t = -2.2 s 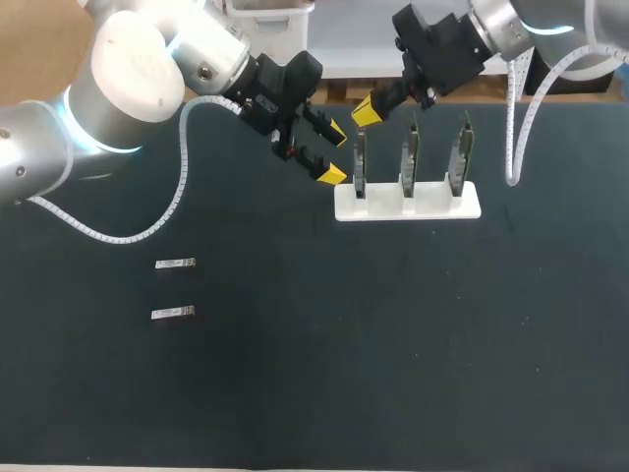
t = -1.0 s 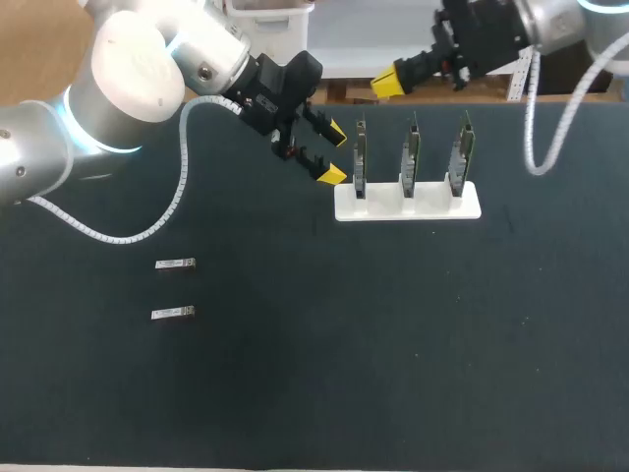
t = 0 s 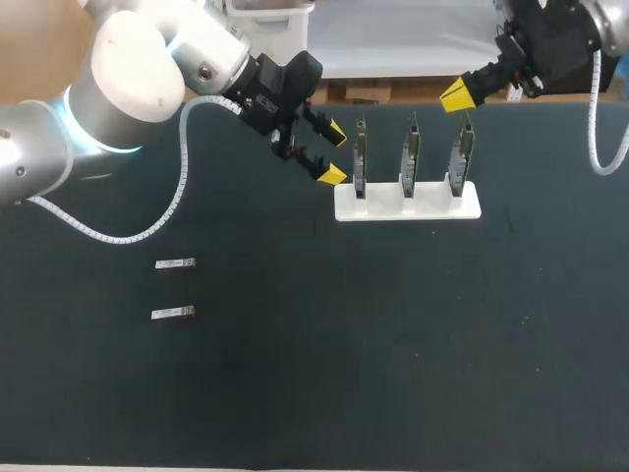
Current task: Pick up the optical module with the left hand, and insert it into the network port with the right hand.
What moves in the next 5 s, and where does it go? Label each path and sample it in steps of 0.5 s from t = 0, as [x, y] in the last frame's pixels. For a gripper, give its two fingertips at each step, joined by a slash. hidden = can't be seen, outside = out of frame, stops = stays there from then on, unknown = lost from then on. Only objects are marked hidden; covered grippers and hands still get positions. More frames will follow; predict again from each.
robot's left gripper: [342, 143]/[341, 178] [342, 143]/[341, 178] [342, 143]/[341, 178] [342, 143]/[341, 178] [342, 143]/[341, 178] [342, 143]/[341, 178] [330, 141]/[330, 178] [257, 151]/[259, 192] [177, 193]/[181, 239] [154, 228]/[161, 277] [160, 235]/[158, 282]
robot's right gripper: [444, 106]/[444, 105] [444, 113]/[444, 113] [439, 115]/[439, 115] [438, 116]/[438, 116] [439, 113]/[438, 113] [442, 124]/[434, 105] [444, 129]/[432, 100] stops

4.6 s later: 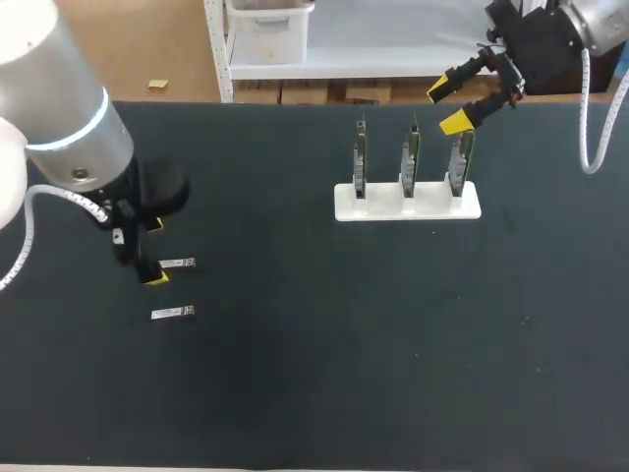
silver optical module: [176, 264] [176, 264] [176, 264] [176, 264] [179, 266] [190, 250] [214, 207] [232, 119] [301, 55] [372, 55] [395, 63]
robot's left gripper: [155, 230]/[159, 279] [161, 237]/[158, 284] [164, 249]/[162, 295] [165, 253]/[162, 298] [164, 264]/[163, 285] [175, 267]/[175, 273] [203, 213]/[204, 219] [229, 125]/[231, 131] [300, 67]/[302, 73] [372, 66]/[372, 73] [398, 72]/[398, 79]

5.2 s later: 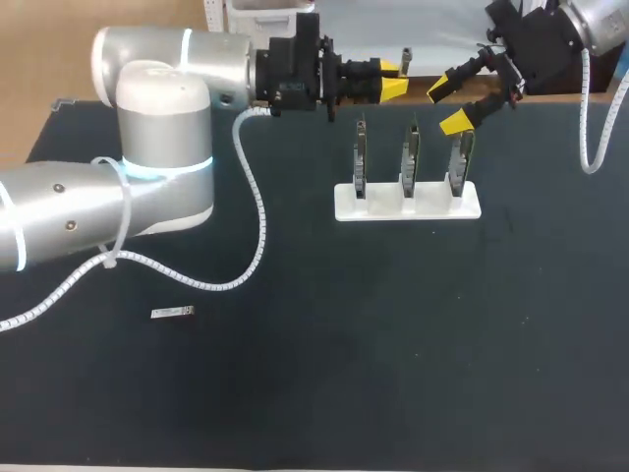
silver optical module: [404, 66] [415, 73] [423, 79] [420, 82] [421, 84] [424, 87] [423, 89] stops
robot's left gripper: [405, 79]/[406, 85] [422, 90]/[422, 96] [423, 90]/[423, 96] [419, 93]/[419, 99] [422, 96]/[422, 102] [425, 100]/[425, 106] [423, 101]/[424, 107] stops
robot's right gripper: [444, 129]/[432, 100] [444, 129]/[432, 100] [444, 129]/[432, 100] [444, 129]/[432, 100] [444, 129]/[432, 100] [444, 129]/[432, 100] [444, 129]/[432, 100] [444, 129]/[432, 100] [444, 129]/[432, 100] [441, 120]/[430, 90] [435, 98]/[426, 64]

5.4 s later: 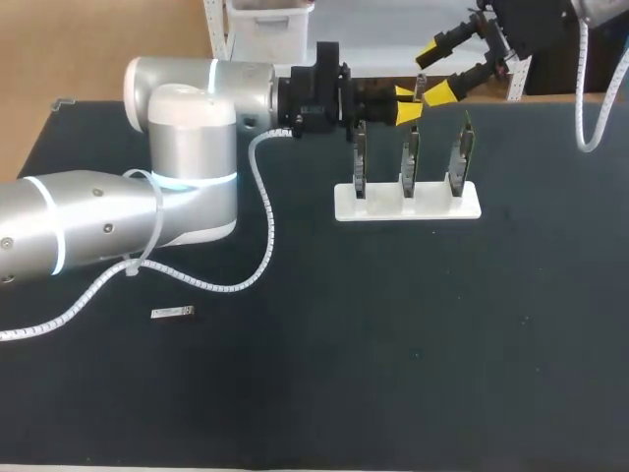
robot's left gripper: [419, 103]/[420, 108] [419, 103]/[420, 108] [419, 103]/[420, 108] [419, 103]/[420, 108] [419, 103]/[420, 108] [418, 95]/[421, 116] [416, 88]/[421, 128] [413, 93]/[418, 133] [400, 100]/[402, 141] [398, 104]/[401, 144] [396, 109]/[396, 147]
robot's right gripper: [427, 100]/[418, 66] [421, 102]/[414, 69] [417, 103]/[411, 69] [417, 97]/[413, 73] [415, 87]/[414, 82] stops

